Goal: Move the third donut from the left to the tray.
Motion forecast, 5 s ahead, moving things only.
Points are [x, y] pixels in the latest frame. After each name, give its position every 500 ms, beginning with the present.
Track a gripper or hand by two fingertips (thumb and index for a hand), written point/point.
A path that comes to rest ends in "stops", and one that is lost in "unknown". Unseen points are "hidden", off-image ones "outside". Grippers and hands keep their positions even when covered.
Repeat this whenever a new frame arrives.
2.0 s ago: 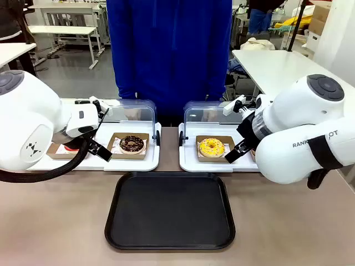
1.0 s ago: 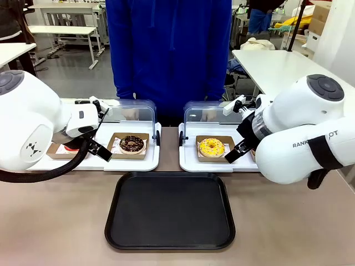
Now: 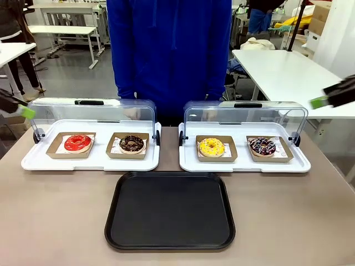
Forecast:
hand on the right: [204, 116]/[207, 122] [205, 116]/[208, 122] [205, 116]/[208, 122] [205, 116]/[208, 122] [204, 116]/[207, 122] [204, 116]/[207, 122] [204, 116]/[207, 122] [207, 111]/[209, 118] [221, 89]/[219, 100] [211, 87]/[212, 101] [208, 94]/[212, 105]
robot's left gripper: [35, 118]/[29, 109] outside/[4, 114] [2, 126]/[8, 112] [0, 128]/[6, 115] stops
robot's right gripper: [325, 94]/[312, 104] outside outside stops

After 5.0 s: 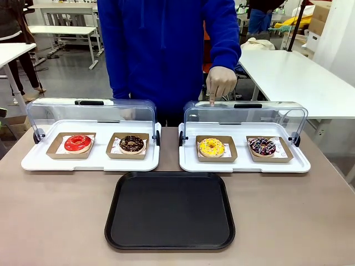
robot's right gripper: outside outside outside [330, 102]/[328, 117] [266, 126]/[264, 146] [251, 139]/[251, 161] [246, 139]/[247, 162] [229, 145]/[231, 168] [229, 142]/[231, 164] stops

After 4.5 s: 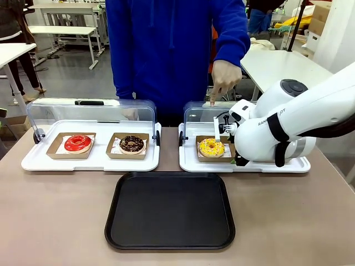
yellow donut in paper box: [215, 149] [215, 149] [215, 149] [215, 148] [216, 146] [215, 143] [215, 139] [208, 140] [191, 149] [178, 170] [165, 194]
hand on the right: [214, 90]/[212, 106] [214, 90]/[212, 106] [214, 90]/[212, 106] [204, 90]/[204, 102] [191, 90]/[195, 97] [191, 97]/[195, 102] [198, 108]/[202, 114] [203, 115]/[206, 121] stops
robot's right gripper: [230, 141]/[232, 163] [230, 143]/[232, 164] [229, 154]/[230, 161] [229, 156]/[230, 162] [230, 160]/[230, 160] [230, 158]/[230, 159] [232, 147]/[232, 147] [231, 153]/[231, 153] [212, 164]/[212, 165] [197, 191]/[197, 191] [186, 210]/[186, 211]

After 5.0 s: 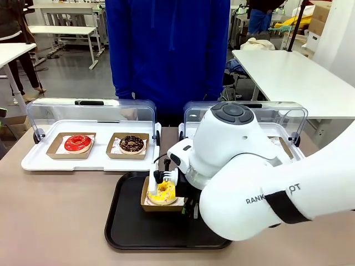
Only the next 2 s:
robot's right gripper: [186, 210]/[186, 211] [185, 218]/[185, 218] [187, 204]/[188, 231] [188, 197]/[188, 225] [194, 181]/[196, 211]

